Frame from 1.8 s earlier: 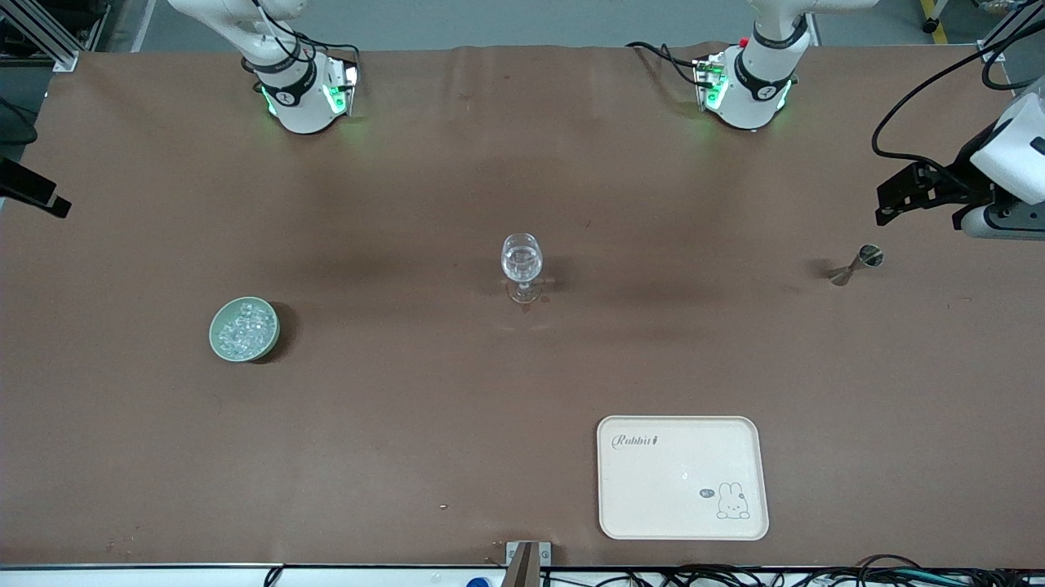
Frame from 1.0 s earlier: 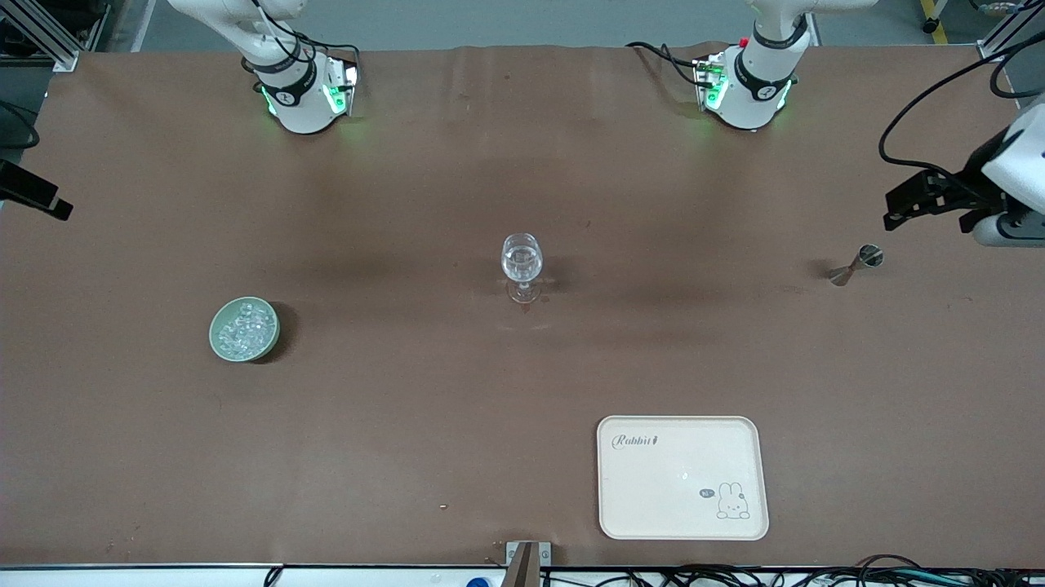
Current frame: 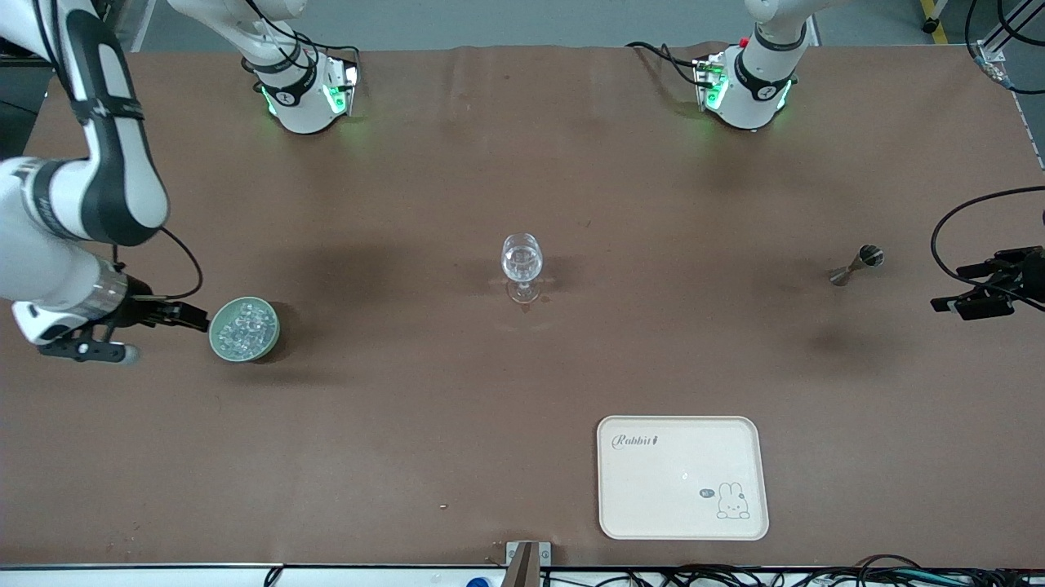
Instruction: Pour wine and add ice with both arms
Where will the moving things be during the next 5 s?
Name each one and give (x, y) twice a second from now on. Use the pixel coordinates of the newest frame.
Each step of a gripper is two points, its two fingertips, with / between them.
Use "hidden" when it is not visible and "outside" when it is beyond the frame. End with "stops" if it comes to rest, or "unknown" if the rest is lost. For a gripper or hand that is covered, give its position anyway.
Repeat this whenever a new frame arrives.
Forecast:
metal jigger: (856, 264) (856, 264) (856, 264) (856, 264) (856, 264) (856, 265) (862, 266) (870, 273) (800, 259) (722, 243) (643, 227)
robot's left gripper: (934, 305)/(957, 275) (916, 308)/(922, 271) (903, 299)/(900, 261) (868, 285)/(865, 252) (856, 284)/(852, 254) (851, 284)/(846, 261) (857, 274)/(854, 266) (860, 282)/(858, 272) (847, 274)/(847, 263) (750, 245)/(753, 235) (636, 238)/(641, 227)
robot's right gripper: (155, 322)/(203, 326) (199, 326)/(238, 327) (220, 327)/(251, 327) (233, 327)/(257, 326) (235, 327)/(259, 325) (237, 326)/(259, 325) (239, 326)/(260, 325) (243, 326)/(258, 325) (244, 327)/(254, 327) (225, 330)/(236, 330) (117, 325)/(129, 326)

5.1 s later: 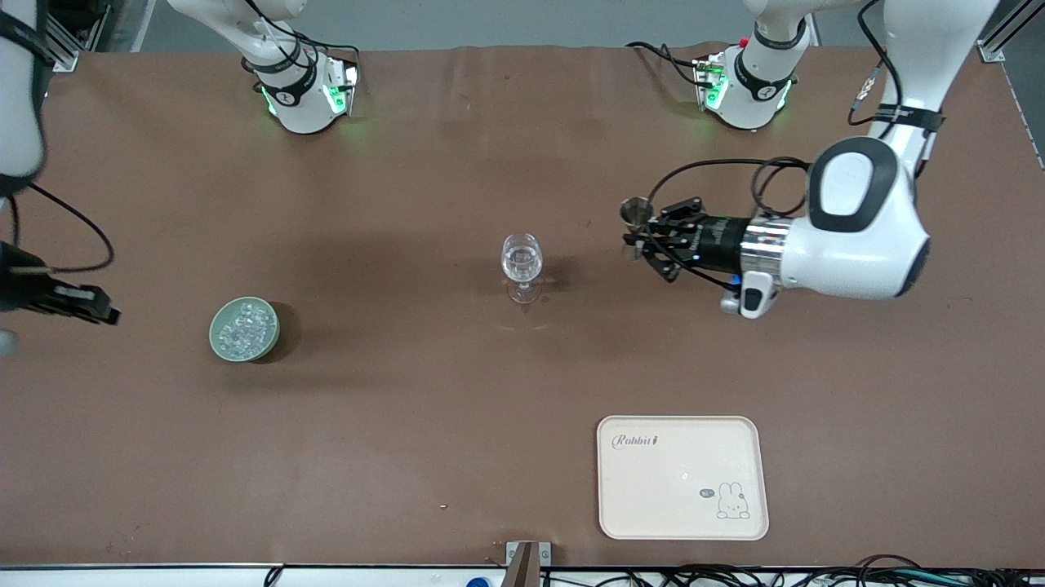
metal jigger: (633, 225) (586, 221) (549, 223) (552, 247) (553, 261) (554, 259) (585, 273) (644, 338) (695, 415) (709, 465) (711, 477)
robot's left gripper: (625, 237)/(630, 227) (556, 227)/(560, 217) (553, 240)/(558, 230) (552, 258)/(556, 249) (551, 269)/(555, 260) (546, 263)/(550, 254) (578, 277)/(581, 267) (655, 355)/(654, 342) (695, 427)/(691, 415) (706, 474)/(700, 463) (710, 486)/(703, 476)
robot's right gripper: (103, 318)/(116, 319) (41, 242)/(56, 243) (50, 222)/(65, 224) (67, 228)/(82, 230) (70, 227)/(84, 228) (73, 220)/(88, 222) (75, 220)/(89, 222) (105, 221)/(119, 223) (252, 221)/(265, 224) (401, 218)/(414, 222) (493, 228)/(504, 232)

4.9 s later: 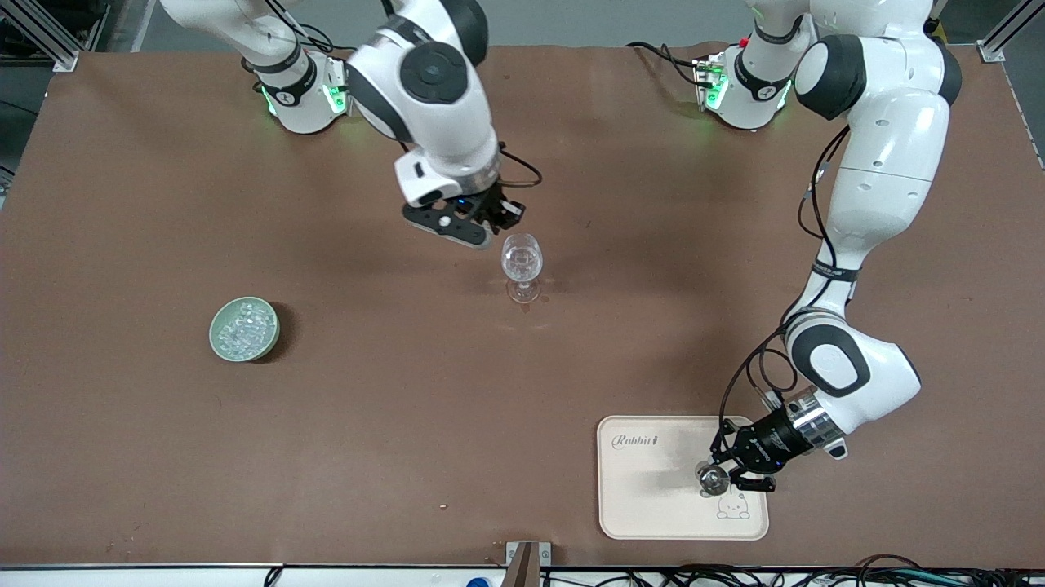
robot's left gripper: (709, 485)/(702, 475) (718, 484)/(709, 473) (738, 491)/(711, 456) (770, 479)/(739, 436) (794, 448)/(790, 401) (799, 458)/(812, 412) (855, 383)/(906, 365) (884, 285)/(949, 284) (892, 229)/(962, 228) (876, 216)/(943, 216) (861, 242)/(928, 243)
robot's right gripper: (485, 224)/(497, 228) (501, 247)/(512, 251) (507, 244)/(518, 248) (514, 245)/(525, 249) (509, 243)/(530, 250) (491, 245)/(531, 259) (309, 255)/(365, 281) (95, 267)/(162, 294) outside/(44, 262) outside/(54, 235) (1, 219)/(66, 230)

